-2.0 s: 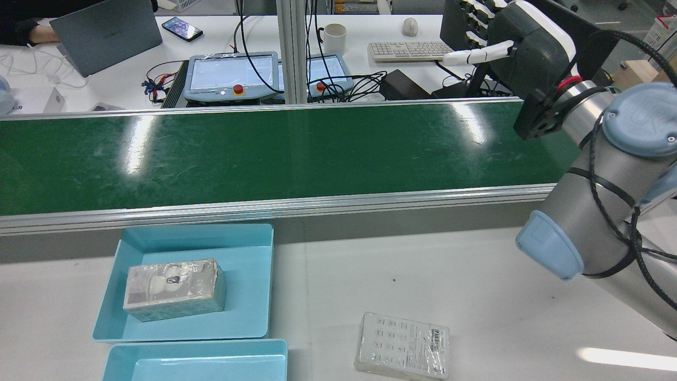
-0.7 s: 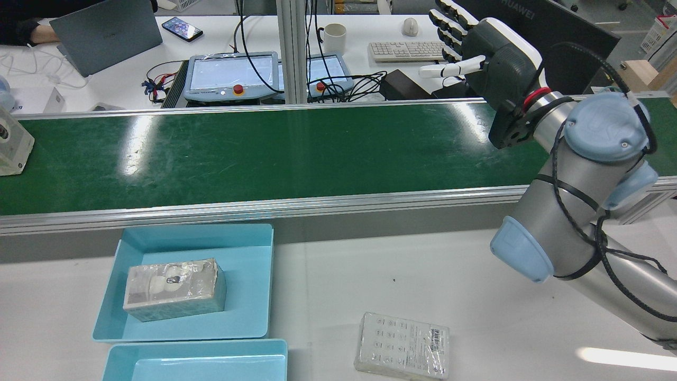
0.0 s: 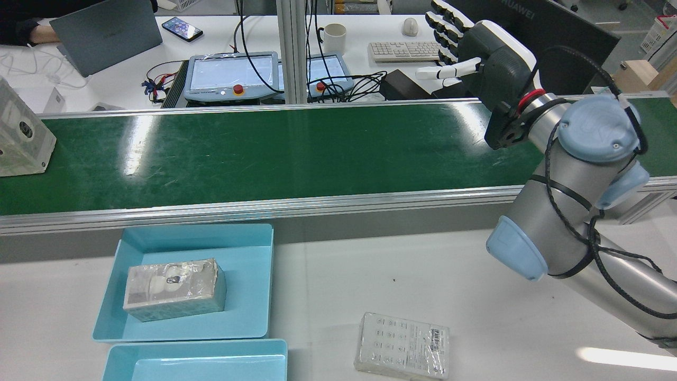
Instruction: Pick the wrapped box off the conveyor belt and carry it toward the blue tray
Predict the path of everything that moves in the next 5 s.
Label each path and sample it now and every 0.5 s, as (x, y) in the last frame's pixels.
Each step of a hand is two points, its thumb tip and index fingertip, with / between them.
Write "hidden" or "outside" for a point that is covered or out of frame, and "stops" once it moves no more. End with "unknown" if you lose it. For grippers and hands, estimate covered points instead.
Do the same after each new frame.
plastic-wrapped white box: (16, 129) (26, 127) (38, 125) (51, 124) (65, 124) (83, 123) (101, 122) (118, 122) (134, 121) (152, 121) (169, 120)
five-fingered robot hand: (417, 73)/(433, 1) (412, 77)/(428, 5) (410, 78)/(425, 8) (410, 78)/(422, 10) (410, 79)/(421, 11) (408, 81)/(420, 13) (407, 81)/(419, 14) (407, 81)/(419, 14) (407, 85)/(417, 20) (403, 90)/(413, 28) (402, 91)/(412, 29)

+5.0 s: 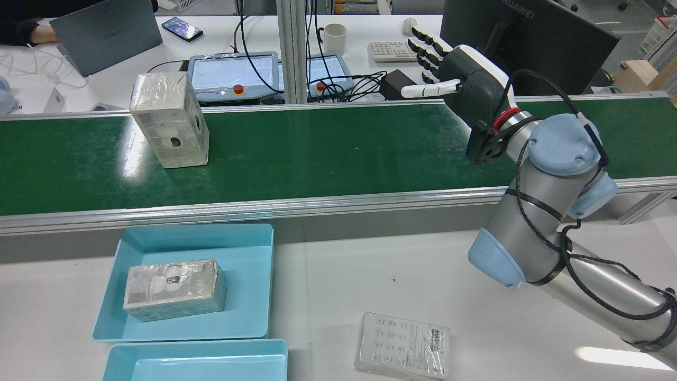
plastic-wrapped white box: (170, 120) (186, 119) (203, 118) (220, 117) (237, 117) (254, 116) (270, 116) (287, 115) (304, 114) (322, 113) (338, 113)
five-fingered robot hand: (402, 91)/(411, 29) (402, 91)/(411, 29) (400, 94)/(409, 31) (395, 97)/(405, 34) (390, 99)/(400, 37) (386, 101)/(395, 40) (384, 103)/(392, 43) (383, 104)/(388, 45) (380, 109)/(385, 51) (376, 112)/(381, 54) (372, 115)/(378, 57)

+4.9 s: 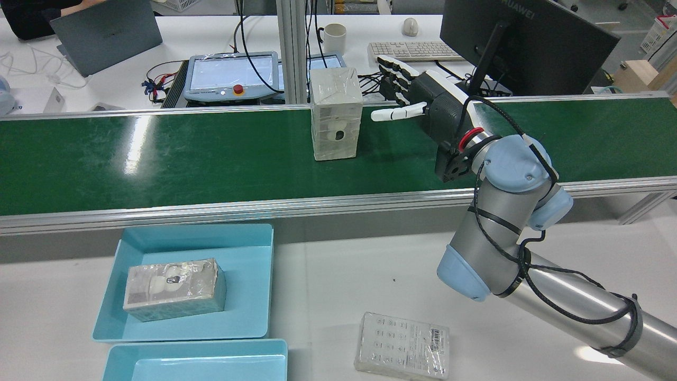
plastic-wrapped white box: (336, 113) (352, 112) (367, 111) (376, 114) (363, 122) (345, 132) (287, 169) (247, 218) (217, 263) (202, 282) (202, 276)
five-fingered robot hand: (372, 115)/(378, 57) (371, 115)/(377, 58) (369, 115)/(374, 58) (373, 114)/(374, 69) (361, 107)/(361, 70) (346, 99)/(347, 68) (283, 133)/(286, 98) (236, 188)/(245, 145) (199, 246)/(219, 191) (180, 278)/(203, 212) (178, 281)/(189, 205)

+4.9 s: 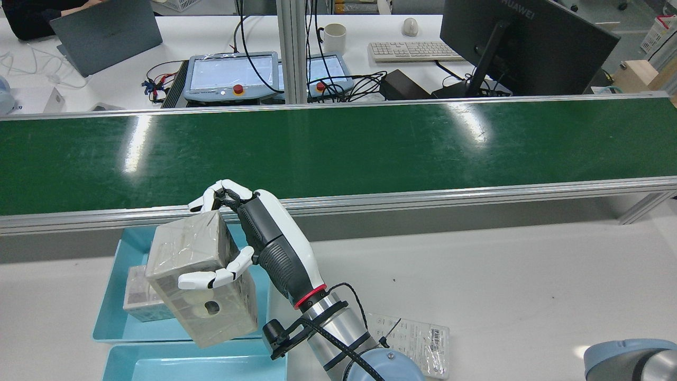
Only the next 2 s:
plastic-wrapped white box: (202, 278) (199, 258) (227, 284) (235, 293) (236, 292)
five-fingered robot hand: (179, 282)/(189, 207) (173, 278)/(187, 188) (171, 272)/(194, 160) (170, 271)/(201, 149) (170, 271)/(200, 150)

